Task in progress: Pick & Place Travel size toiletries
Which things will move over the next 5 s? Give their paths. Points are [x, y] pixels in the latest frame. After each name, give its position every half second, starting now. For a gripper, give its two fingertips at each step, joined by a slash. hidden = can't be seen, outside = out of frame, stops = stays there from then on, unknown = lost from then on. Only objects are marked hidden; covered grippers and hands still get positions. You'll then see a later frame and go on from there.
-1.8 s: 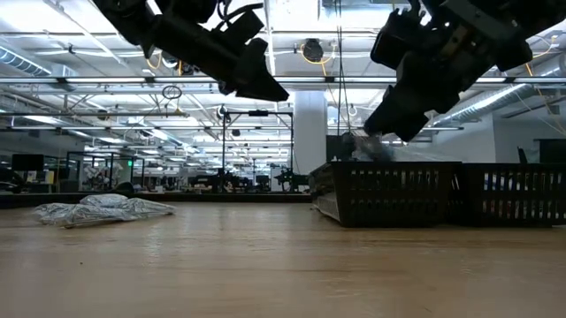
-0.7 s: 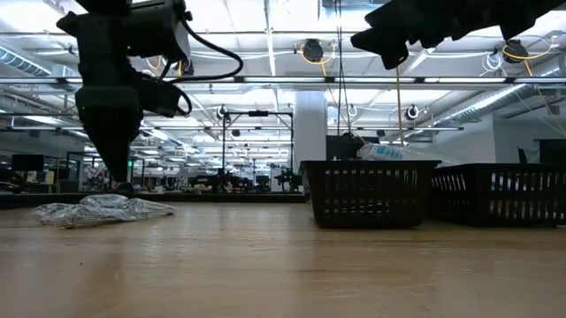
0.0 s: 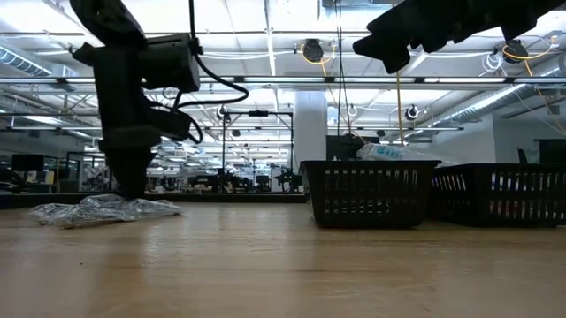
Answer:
clear-wrapped toiletry packet: [141, 205] [152, 205] [153, 205] [170, 196] [205, 161] [288, 56] [289, 65] [291, 64] [292, 62] [301, 66] [344, 87]
robot's left gripper: [137, 206]/[139, 207] [146, 205]/[149, 206] [145, 209]/[147, 212] [148, 221]/[148, 222] [212, 167]/[211, 167] [294, 57]/[294, 56] [292, 66]/[292, 65] [292, 65]/[292, 64] [293, 59]/[293, 58] [305, 69]/[304, 67] [285, 123]/[287, 122]
robot's right gripper: [369, 29]/[355, 47] [370, 31]/[356, 49] [371, 35]/[357, 52] [372, 37]/[358, 54] [367, 46]/[356, 61] [324, 56]/[325, 67] [299, 39]/[298, 54] [298, 40]/[298, 50] [299, 40]/[298, 47] [299, 49]/[299, 51] [333, 64]/[330, 69]

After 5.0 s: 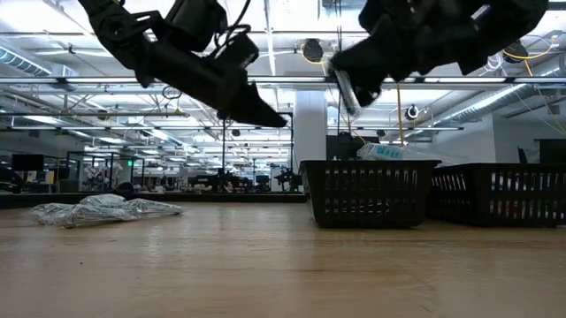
clear-wrapped toiletry packet: [153, 208] [153, 208] [153, 208] [155, 209] [162, 210] [183, 207] [267, 108] [294, 74] [302, 64] [309, 64] [330, 83]
robot's left gripper: [285, 123]/[287, 122] [271, 136]/[276, 136] [252, 154]/[256, 155] [161, 197]/[165, 192] [148, 230]/[154, 229] [175, 221]/[176, 221] [273, 100]/[273, 100] [305, 63]/[305, 63] [308, 60]/[308, 59] [307, 62]/[307, 61] [303, 76]/[305, 64]
robot's right gripper: [333, 64]/[330, 69] [355, 108]/[349, 118] [352, 75]/[334, 101] [356, 41]/[337, 65] [360, 49]/[341, 73] [356, 55]/[340, 75] [335, 83]/[334, 89] [318, 56]/[319, 67] [303, 48]/[303, 60] [303, 51]/[303, 55] [303, 53]/[303, 55]

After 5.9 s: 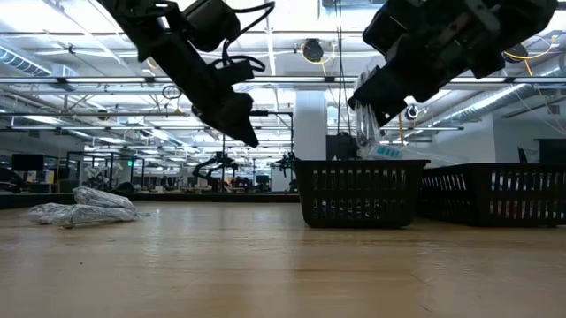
clear-wrapped toiletry packet: [367, 117] [360, 126] [353, 136] [348, 143] hidden hidden hidden hidden hidden hidden hidden
robot's left gripper: [244, 138]/[258, 144] [253, 130]/[270, 132] [253, 130]/[269, 132] [252, 130]/[269, 132] [252, 130]/[269, 132] [252, 130]/[269, 132] [210, 152]/[223, 149] [106, 187]/[131, 189] [75, 197]/[108, 202] [62, 212]/[96, 221] [96, 219]/[110, 221]
robot's right gripper: [354, 97]/[351, 101] [348, 102]/[345, 106] [339, 133]/[337, 136] [341, 130]/[335, 138] [342, 129]/[334, 140] [348, 124]/[333, 140] [341, 63]/[324, 83] [349, 37]/[332, 56] [352, 42]/[336, 67] [362, 25]/[341, 53] [361, 25]/[341, 53]

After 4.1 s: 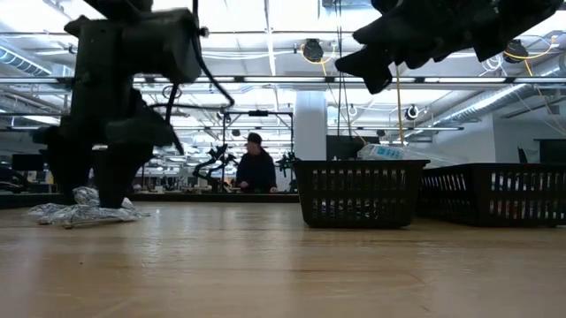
clear-wrapped toiletry packet: [103, 199] [103, 199] [111, 200] [111, 200] [149, 176] [184, 149] [243, 100] [317, 68] [346, 95] hidden hidden
clear-wrapped toiletry packet: [65, 212] [65, 212] [65, 212] [65, 212] [113, 199] [160, 199] [187, 210] stops
clear-wrapped toiletry packet: [97, 216] [97, 216] [101, 216] [101, 216] [103, 216] [106, 216] stops
robot's left gripper: [66, 206]/[99, 214] [65, 213]/[95, 221] [97, 219]/[110, 221] [98, 220]/[109, 221] [117, 204]/[121, 205] [181, 159]/[185, 158] [240, 133]/[242, 132] [316, 57]/[317, 53] [350, 96]/[352, 92] [342, 140]/[350, 128] [242, 136]/[249, 129]
robot's right gripper: [355, 38]/[338, 64] [361, 25]/[341, 53] [361, 25]/[341, 53] [361, 25]/[341, 53] [361, 25]/[341, 53] [363, 31]/[343, 59] [356, 50]/[341, 73] [361, 57]/[346, 79] [375, 21]/[357, 49] [383, 19]/[363, 48] [387, 28]/[366, 56]

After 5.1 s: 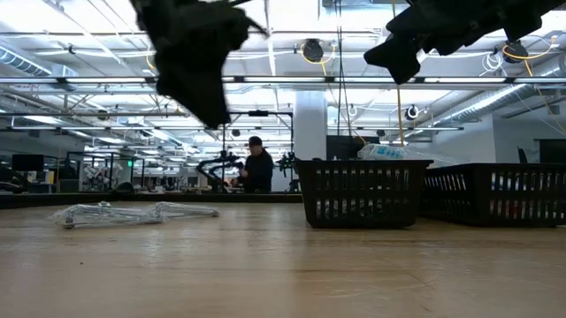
clear-wrapped toiletry packet: [187, 210] [187, 210] [188, 210] [188, 210] [188, 211] [209, 180] [263, 103] [317, 26] [318, 27] [319, 28] [329, 46]
robot's left gripper: [223, 131]/[231, 126] [148, 177]/[158, 180] [155, 207]/[172, 206] [172, 223]/[186, 224] [164, 230]/[175, 232] [145, 236]/[149, 237] [203, 161]/[204, 160] [311, 34]/[312, 32] [323, 32]/[324, 30] [325, 18]/[326, 15] [320, 42]/[326, 11]
robot's right gripper: [387, 29]/[367, 57] [388, 30]/[367, 57] [387, 30]/[367, 57] [387, 29]/[367, 57] [387, 30]/[367, 57] [387, 30]/[367, 57] [375, 42]/[361, 65] [330, 32]/[323, 54] [320, 11]/[311, 37] [319, 15]/[315, 24] [316, 31]/[315, 35]

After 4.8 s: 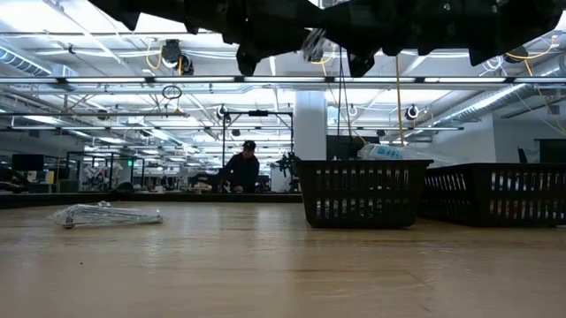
clear-wrapped toiletry packet: [319, 27] [343, 74] [366, 120] hidden hidden hidden hidden hidden hidden hidden hidden
clear-wrapped toiletry packet: [104, 210] [104, 210] [104, 210] [104, 210] [104, 210] [102, 210] [99, 210] [96, 210] [142, 176] [206, 115] [279, 11]
robot's left gripper: [322, 32]/[325, 15] [310, 66]/[322, 33] [260, 139]/[284, 129] [186, 192]/[201, 190] [106, 185]/[100, 194] [99, 182]/[62, 198] [110, 204]/[72, 215] [89, 223]/[59, 229] [132, 224]/[130, 225] [228, 102]/[228, 101] outside
robot's right gripper: [318, 21]/[316, 26] [337, 60]/[334, 65] [364, 92]/[356, 104] [364, 84]/[349, 109] [367, 87]/[351, 112] [367, 87]/[352, 112] [367, 88]/[352, 112] [368, 89]/[353, 113] [368, 90]/[353, 114] [359, 92]/[347, 113] [321, 39]/[317, 60]

